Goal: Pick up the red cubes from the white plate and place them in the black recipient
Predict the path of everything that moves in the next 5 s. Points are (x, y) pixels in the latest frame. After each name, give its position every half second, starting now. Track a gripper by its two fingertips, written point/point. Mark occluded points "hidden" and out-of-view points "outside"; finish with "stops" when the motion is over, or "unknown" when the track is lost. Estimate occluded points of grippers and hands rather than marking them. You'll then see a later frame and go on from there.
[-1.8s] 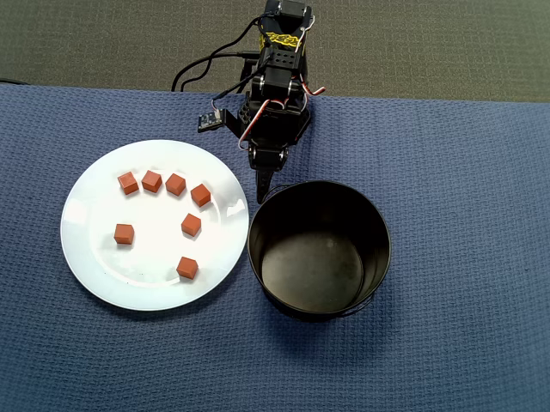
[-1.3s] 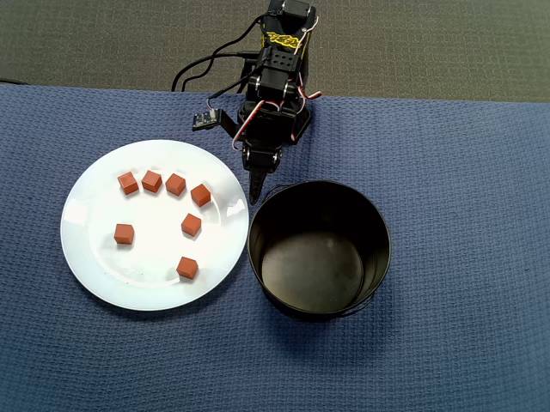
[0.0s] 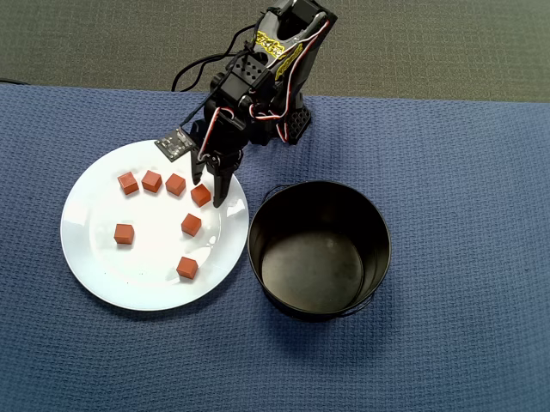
red cube: (201, 195) (201, 195) (201, 195) (204, 183) (264, 210) (338, 246) (338, 249) stops
gripper: (196, 189)/(208, 202) (192, 185)/(204, 199) (191, 191)/(200, 200) (198, 189)/(199, 191) (236, 162)/(238, 164) (299, 206)/(327, 219) (198, 197)/(199, 211) (187, 209)/(179, 224) (190, 214)/(182, 229) (194, 219)/(191, 228) (195, 220)/(194, 222)

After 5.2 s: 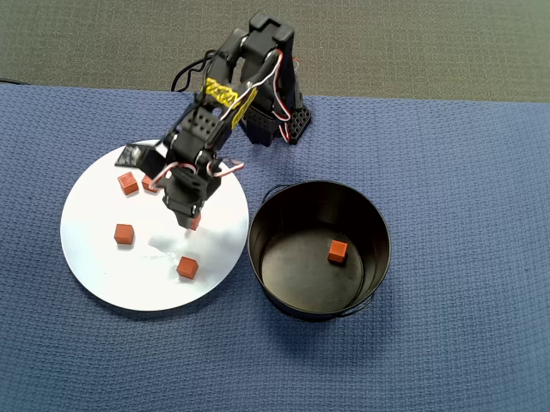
red cube: (191, 221) (234, 227) (354, 264) stops
red cube: (187, 268) (187, 268) (187, 268) (187, 268) (187, 268) (187, 268) hidden (207, 229) (265, 244) (334, 261) (334, 261)
gripper: (195, 216)/(194, 219) (235, 222)/(234, 224) (276, 222)/(282, 250) (175, 230)/(169, 250) (182, 252)/(176, 272) (194, 261)/(191, 271) (192, 262)/(191, 265) (191, 233)/(190, 236) (298, 226)/(300, 232) (205, 211)/(208, 244) (129, 206)/(128, 231)

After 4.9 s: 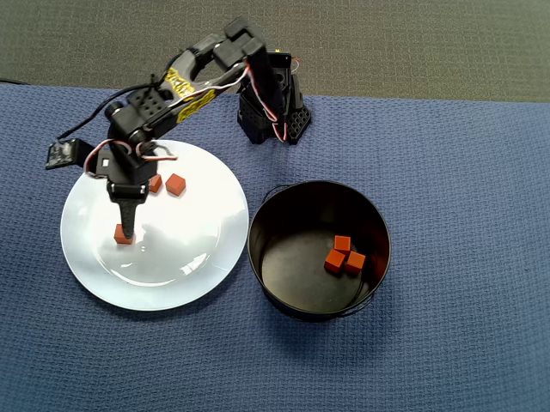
red cube: (124, 233) (124, 233) (124, 234) (125, 234) (124, 228) (155, 222) (317, 272) (346, 281) (342, 279) (338, 278) (338, 278)
gripper: (133, 203)/(131, 231) (120, 216)/(119, 236) (114, 225)/(111, 242) (121, 232)/(118, 247) (122, 231)/(121, 234) (133, 212)/(132, 214) (307, 235)/(315, 249) (170, 206)/(173, 235) (123, 184)/(137, 207) (122, 181)/(136, 202) (131, 175)/(144, 196)

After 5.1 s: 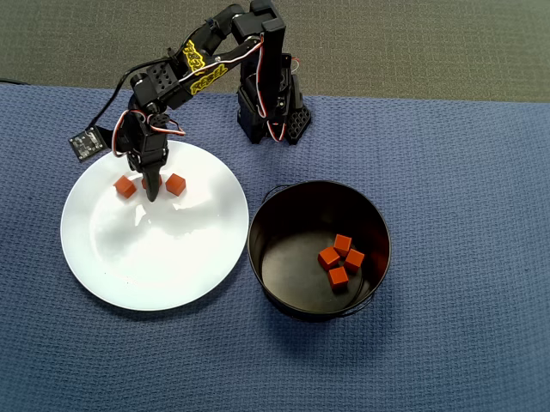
red cube: (125, 186) (122, 189) (120, 191) (120, 191) (119, 191) (125, 195) (154, 205) (321, 251) (305, 258) stops
gripper: (132, 174)/(145, 195) (127, 176)/(139, 197) (121, 187)/(134, 206) (120, 186)/(131, 202) (116, 188)/(122, 197) (108, 188)/(109, 190) (147, 200)/(146, 202) (292, 213)/(306, 228) (142, 193)/(156, 215) (125, 179)/(147, 199) (125, 180)/(150, 197)

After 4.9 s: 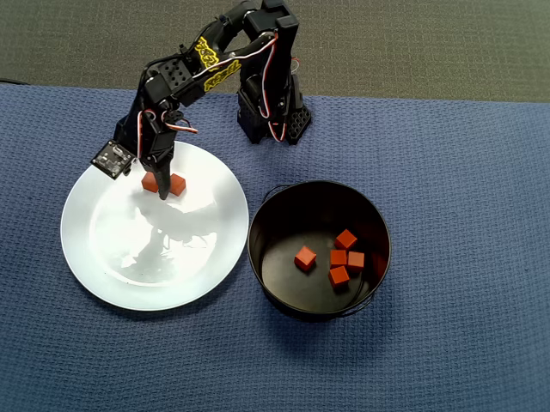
red cube: (305, 258) (305, 258) (305, 258) (305, 258) (305, 258) (303, 256) (297, 251) (292, 246) (287, 240) (283, 235) (283, 235)
red cube: (151, 181) (151, 181) (151, 181) (148, 180) (137, 192) (167, 214) (261, 244) (318, 264) (320, 266) stops
gripper: (125, 180)/(150, 197) (128, 184)/(151, 199) (136, 182)/(157, 195) (135, 178)/(148, 187) (132, 181)/(134, 183) (137, 203)/(138, 205) (254, 206)/(254, 208) (250, 202)/(273, 234) (183, 173)/(194, 190) (165, 182)/(182, 199) (166, 175)/(184, 189)

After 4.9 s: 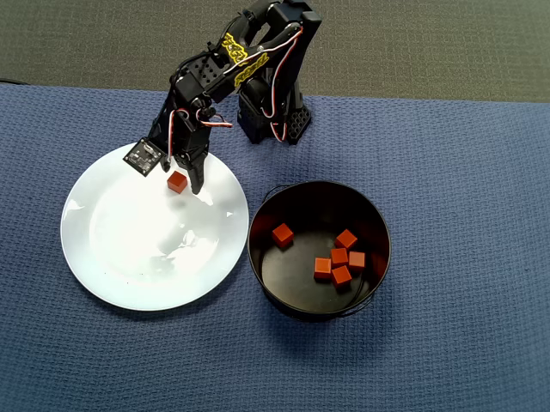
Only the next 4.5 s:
red cube: (177, 182) (177, 182) (172, 180) (180, 182) (240, 200) (285, 235) (299, 272) stops
gripper: (165, 177)/(184, 191) (163, 176)/(180, 188) (163, 181)/(174, 189) (162, 187)/(164, 189) (215, 195)/(216, 197) (306, 215)/(318, 237) (263, 197)/(263, 214) (259, 188)/(258, 200) (265, 186)/(265, 194) (265, 185)/(266, 186)

